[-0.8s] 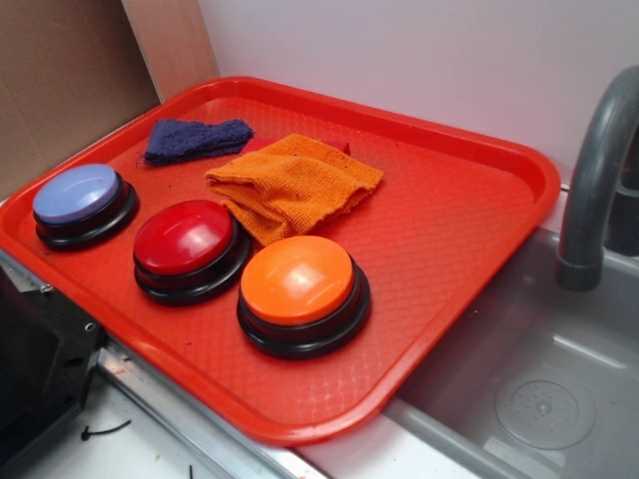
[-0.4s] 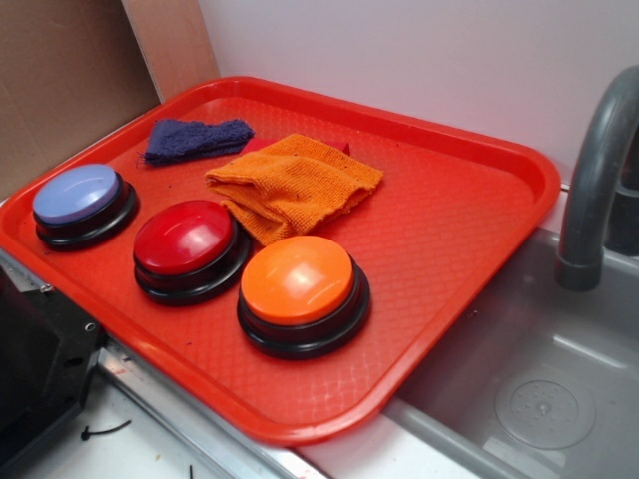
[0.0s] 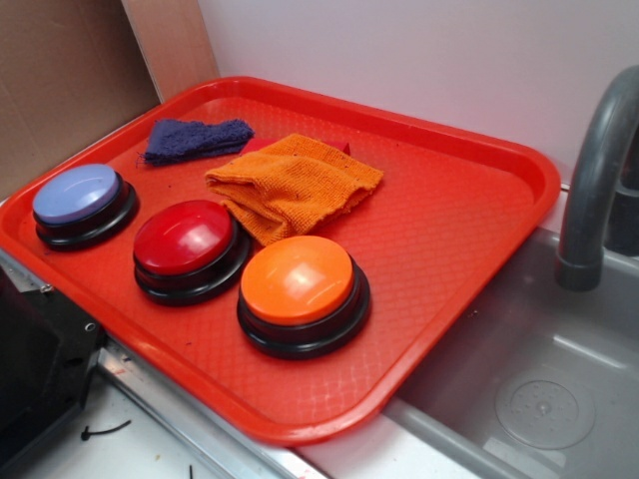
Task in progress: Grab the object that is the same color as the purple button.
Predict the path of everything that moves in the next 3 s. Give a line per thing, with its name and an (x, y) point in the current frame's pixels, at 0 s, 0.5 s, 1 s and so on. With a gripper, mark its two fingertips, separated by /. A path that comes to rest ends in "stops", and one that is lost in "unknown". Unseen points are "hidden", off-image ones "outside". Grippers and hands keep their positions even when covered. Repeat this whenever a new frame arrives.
purple cloth: (196, 141) (196, 141) (196, 141) (196, 140) (198, 136) (206, 135) (213, 88)
robot's right gripper: outside (95, 41)/(175, 11) (148, 97)/(214, 64) (169, 159)/(228, 131) (181, 156)/(233, 130) (192, 146)/(231, 130) (208, 88)/(241, 78)

